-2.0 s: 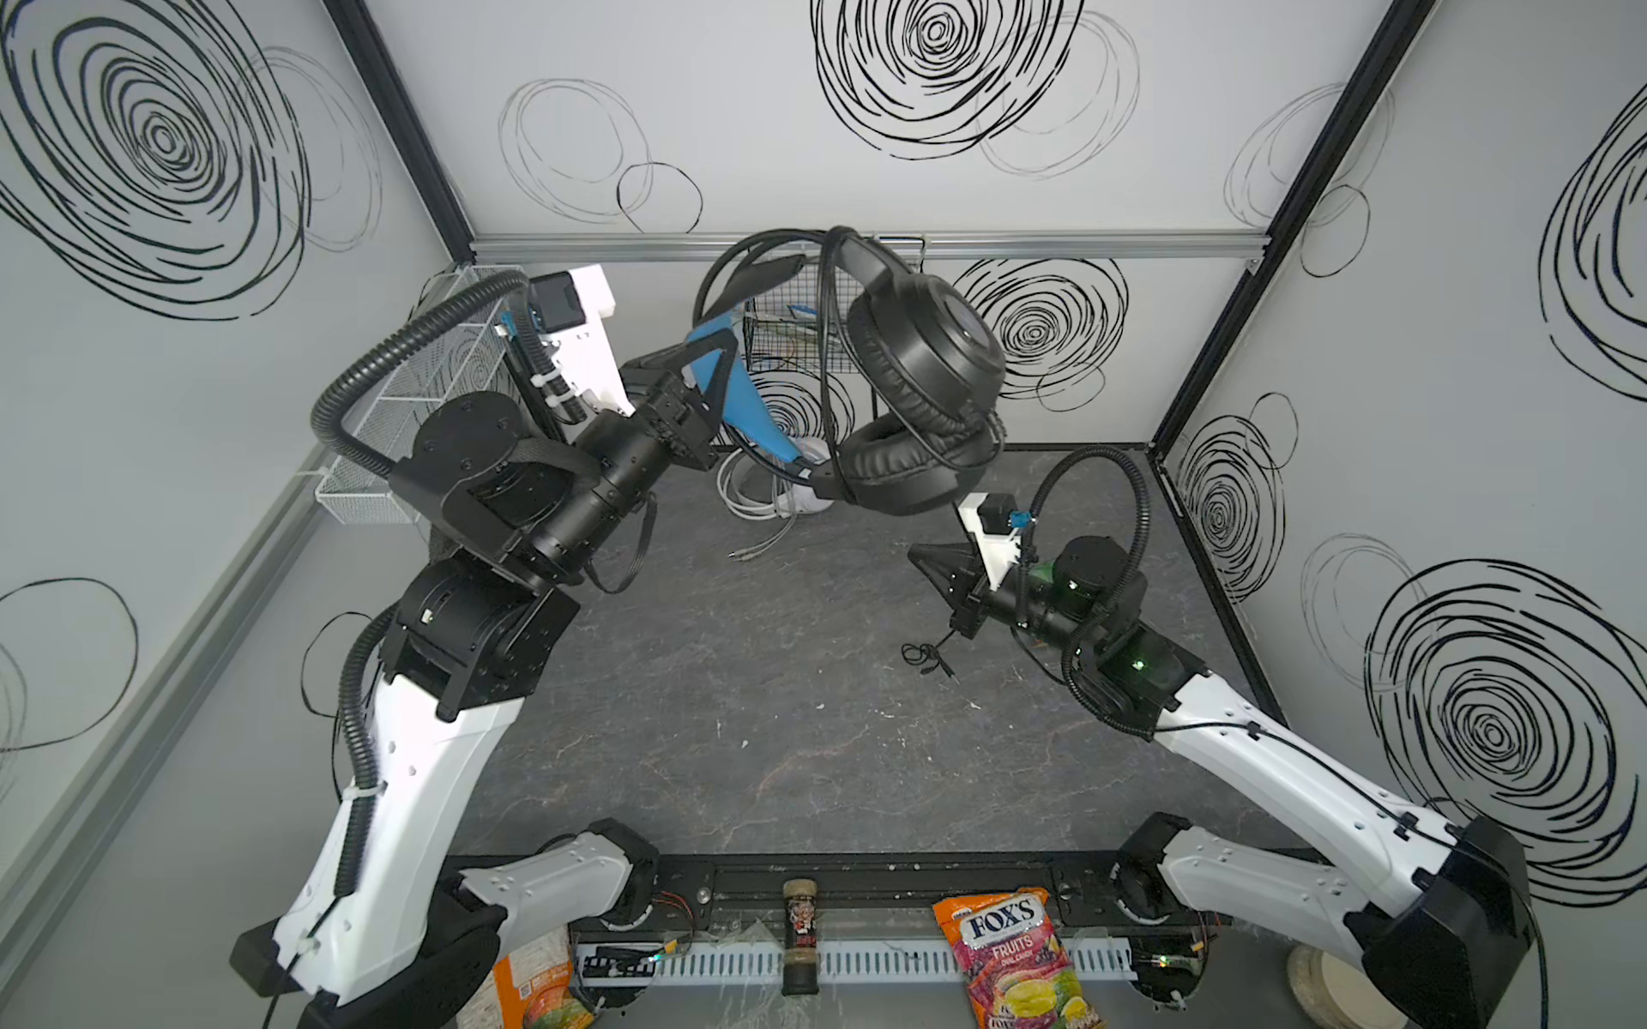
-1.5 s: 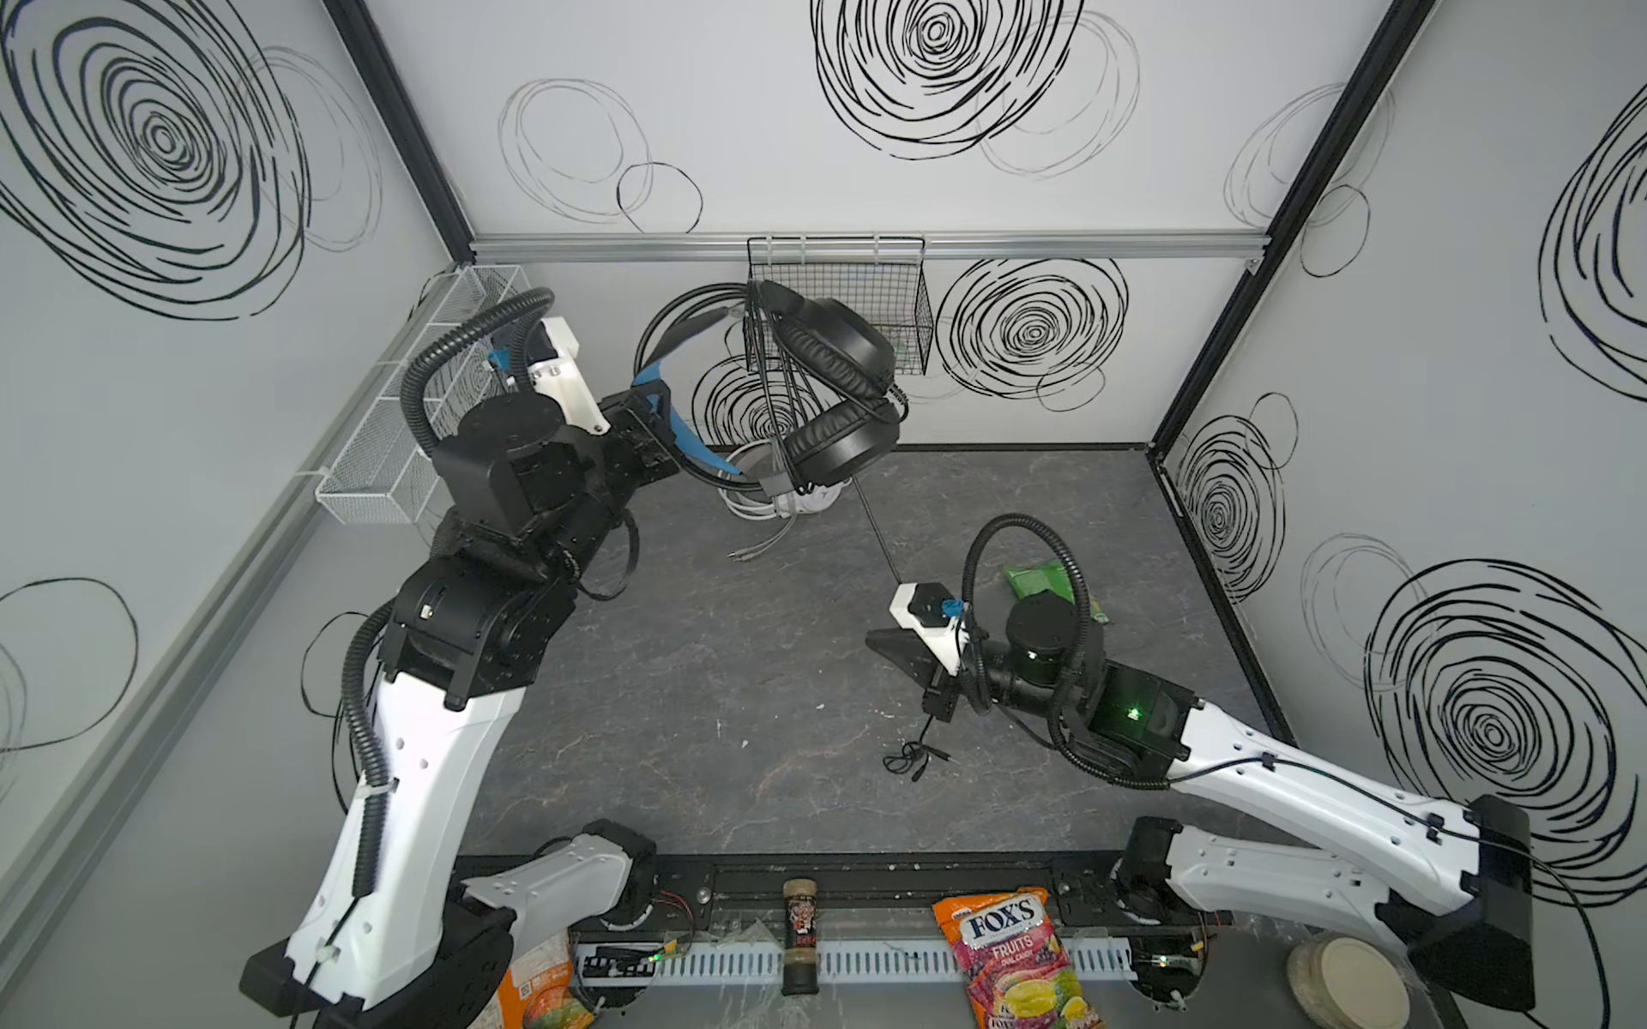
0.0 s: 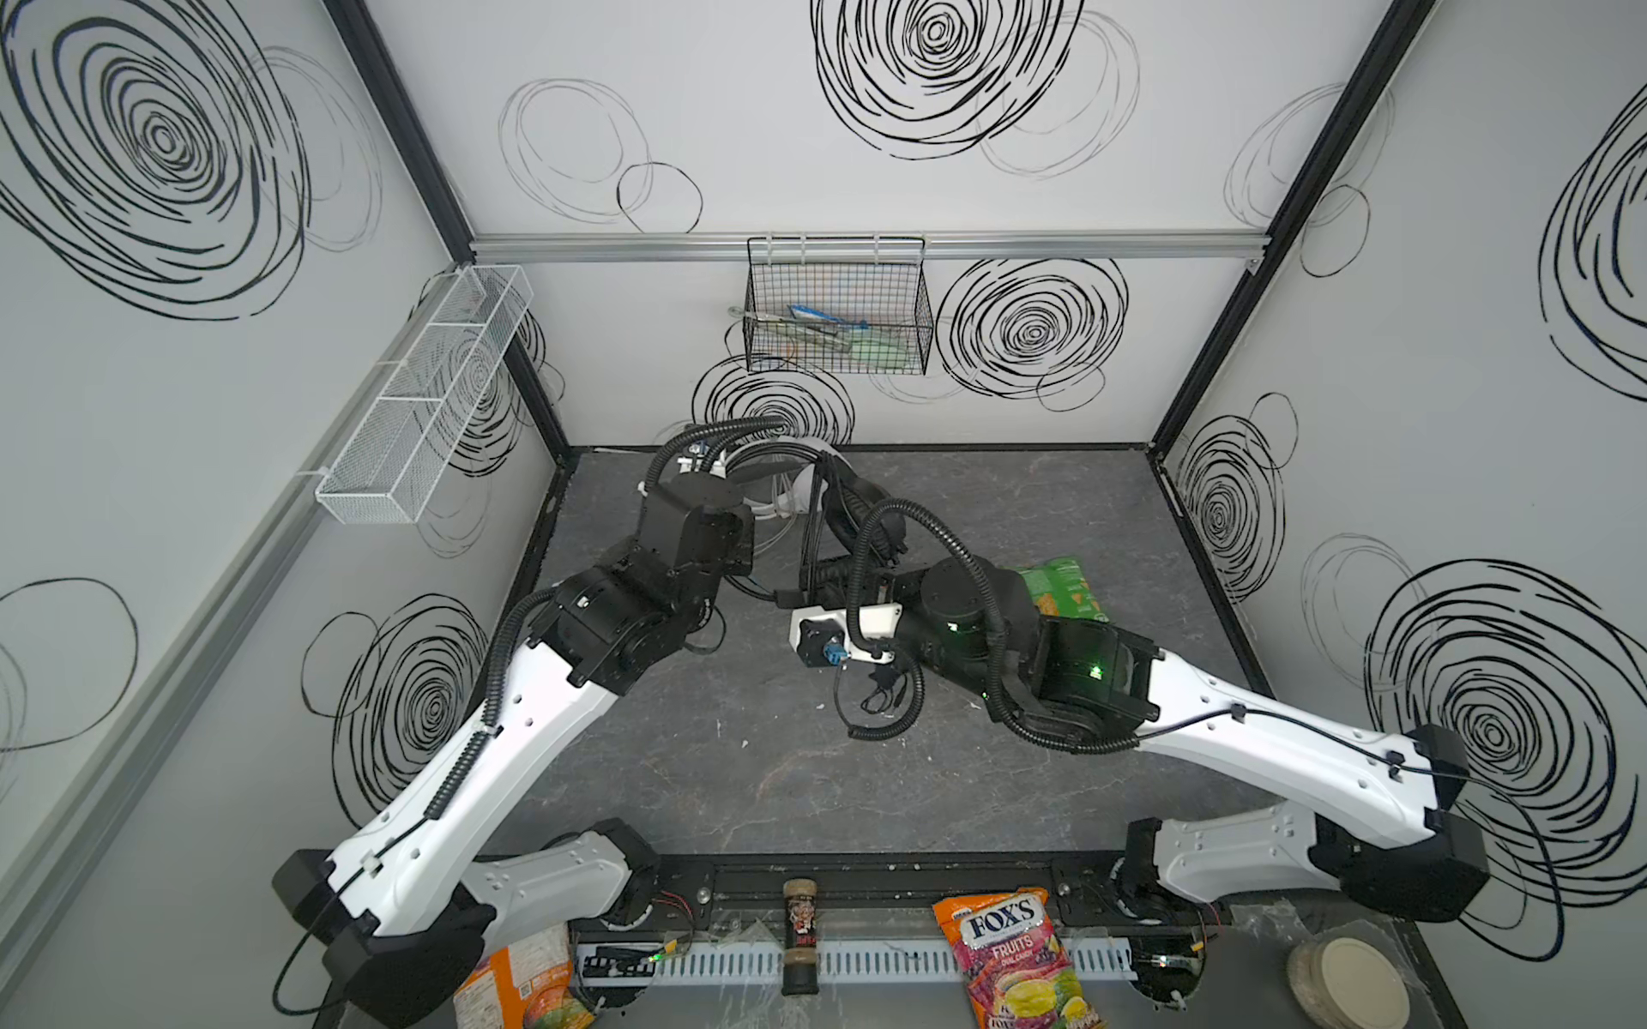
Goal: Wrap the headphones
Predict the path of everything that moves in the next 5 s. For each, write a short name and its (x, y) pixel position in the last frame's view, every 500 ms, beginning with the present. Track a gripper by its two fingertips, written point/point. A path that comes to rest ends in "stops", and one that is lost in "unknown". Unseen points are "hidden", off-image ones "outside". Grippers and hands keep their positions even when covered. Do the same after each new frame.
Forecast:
black and blue headphones: (862, 597) (866, 606) (858, 627) (869, 628) (892, 633) (912, 599) (911, 525) (937, 517) (947, 525) (953, 523) (959, 517)
robot's left gripper: (713, 500)/(716, 500) (739, 523)/(742, 524) (777, 549)/(779, 550) (785, 551)/(787, 553) (816, 536)/(818, 537) (823, 505)/(824, 507) (810, 480)/(812, 480) (834, 497)/(836, 496) (859, 520)/(860, 518) (868, 531)/(869, 529) (893, 533)/(894, 531)
robot's right gripper: (831, 586)/(832, 585) (863, 550)/(863, 548) (892, 496)/(895, 489) (952, 467)/(959, 459) (953, 466)/(960, 459) (942, 482)/(950, 472) (940, 515)/(943, 512) (937, 577)/(939, 574) (953, 603)/(955, 602) (969, 587)/(972, 586) (964, 595)/(970, 593)

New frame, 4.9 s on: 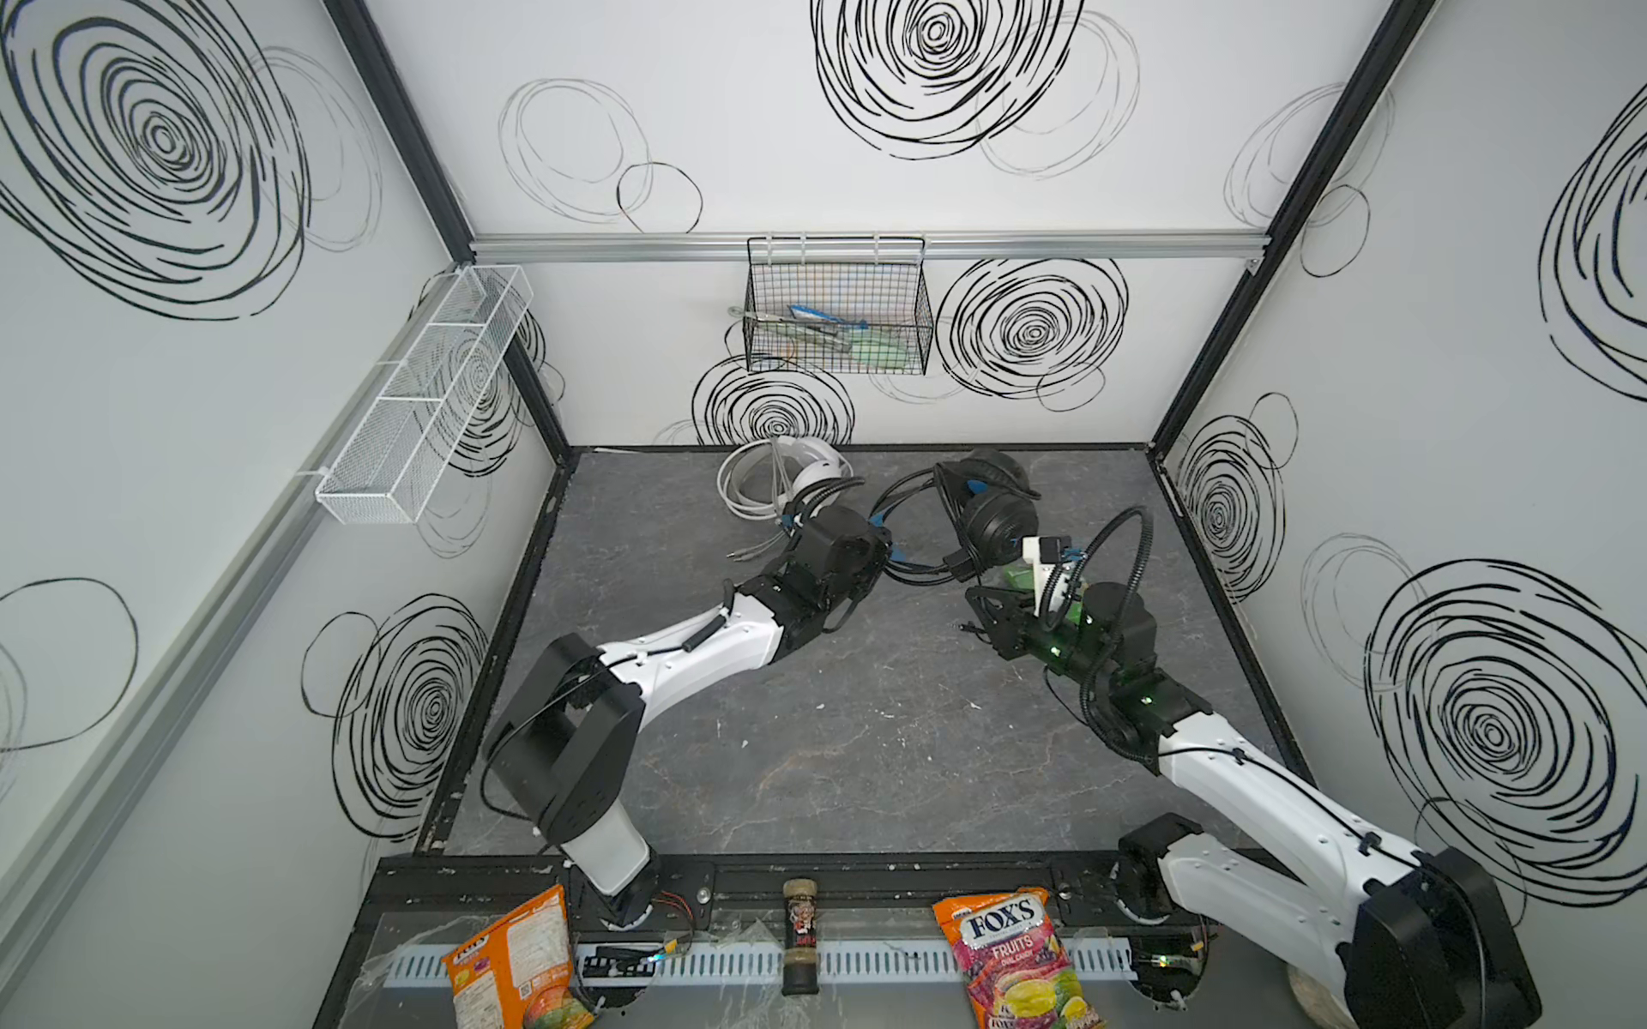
black and blue headphones: (957, 517) (973, 517) (955, 533) (937, 489) (925, 487) (914, 486) stops
robot's left gripper: (887, 534)/(888, 532) (900, 521)/(902, 520) (886, 523)/(888, 522) (878, 475)/(880, 474) (862, 465)/(863, 464) (859, 465)/(878, 455) (846, 468)/(890, 447) (853, 440)/(902, 422) (787, 507)/(844, 500) (628, 576)/(694, 559) (597, 618)/(658, 598)
robot's right gripper: (967, 592)/(973, 590) (964, 597)/(971, 596) (959, 608)/(964, 608) (937, 550)/(941, 550) (921, 550)/(933, 551) (932, 543)/(945, 544) (981, 518)/(997, 518) (975, 513)/(1006, 512) (1064, 515)/(1124, 534) (1096, 590)/(1156, 613) (1067, 571)/(1124, 583)

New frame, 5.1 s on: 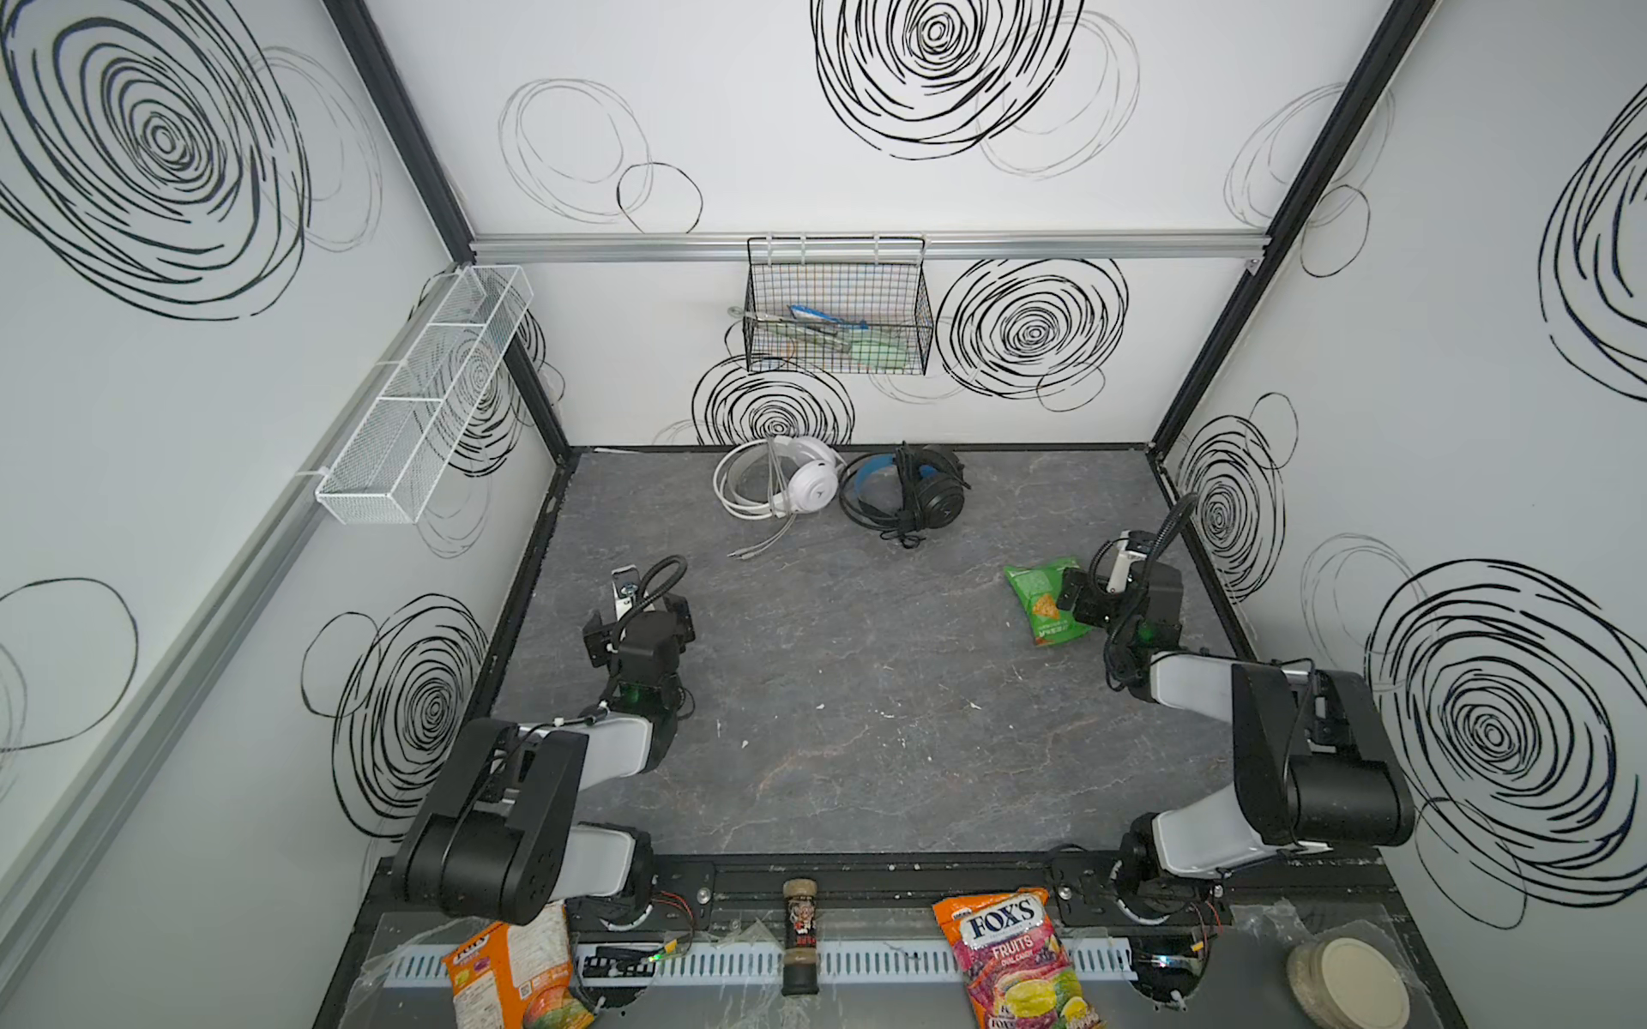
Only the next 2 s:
robot's left gripper: (601, 614)/(662, 596) (621, 587)/(684, 574) stops

